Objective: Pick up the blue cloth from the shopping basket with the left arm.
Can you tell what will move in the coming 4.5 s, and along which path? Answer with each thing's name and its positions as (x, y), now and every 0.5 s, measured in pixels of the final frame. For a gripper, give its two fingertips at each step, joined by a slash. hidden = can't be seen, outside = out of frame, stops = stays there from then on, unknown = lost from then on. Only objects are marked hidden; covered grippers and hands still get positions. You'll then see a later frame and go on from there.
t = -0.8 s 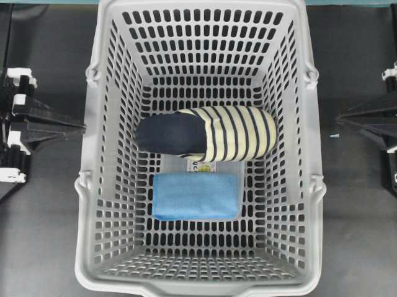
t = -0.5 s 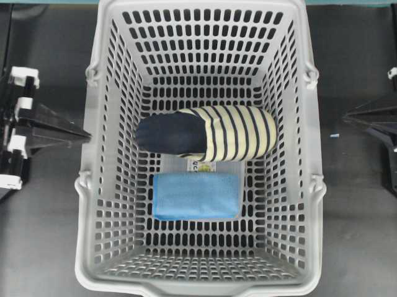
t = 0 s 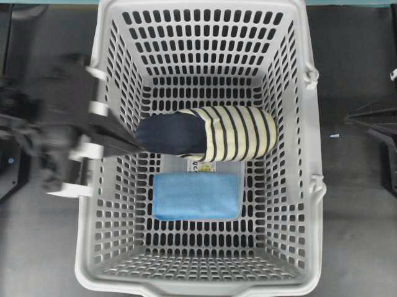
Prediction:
blue cloth: (195, 196) (195, 196) (195, 196) (194, 197) (190, 195) stops
robot's left gripper: (160, 147)/(159, 152) (203, 158)/(201, 198) (220, 177)/(216, 223) (213, 194)/(211, 213) (221, 191)/(220, 203) (216, 178)/(215, 192) stops

